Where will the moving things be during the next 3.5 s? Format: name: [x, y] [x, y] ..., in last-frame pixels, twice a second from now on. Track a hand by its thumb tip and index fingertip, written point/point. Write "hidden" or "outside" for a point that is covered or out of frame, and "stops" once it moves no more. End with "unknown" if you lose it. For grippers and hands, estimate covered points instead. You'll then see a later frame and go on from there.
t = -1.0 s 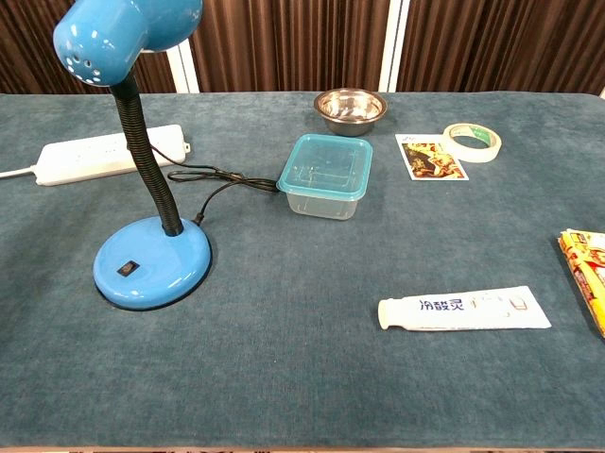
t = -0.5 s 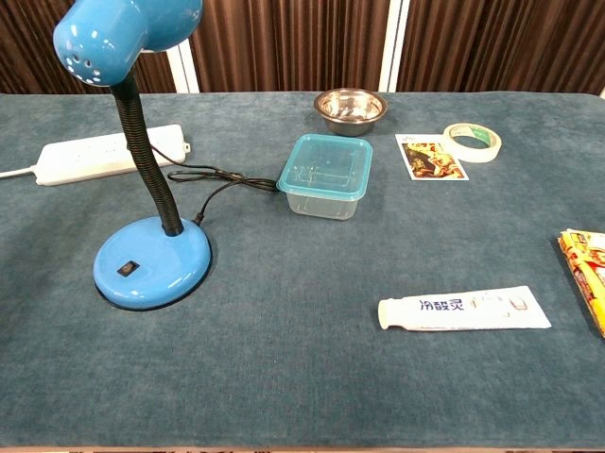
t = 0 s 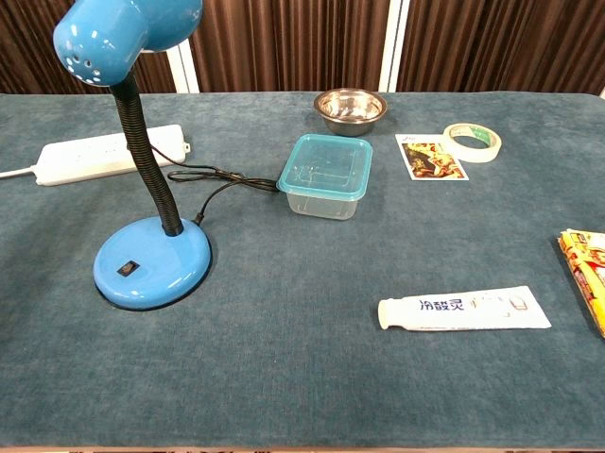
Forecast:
left robot hand: outside [0, 225]/[11, 169] [7, 265]/[54, 215] [35, 294]/[102, 249] [60, 300]/[123, 259] [72, 308]/[132, 268] [70, 294]/[128, 252] outside

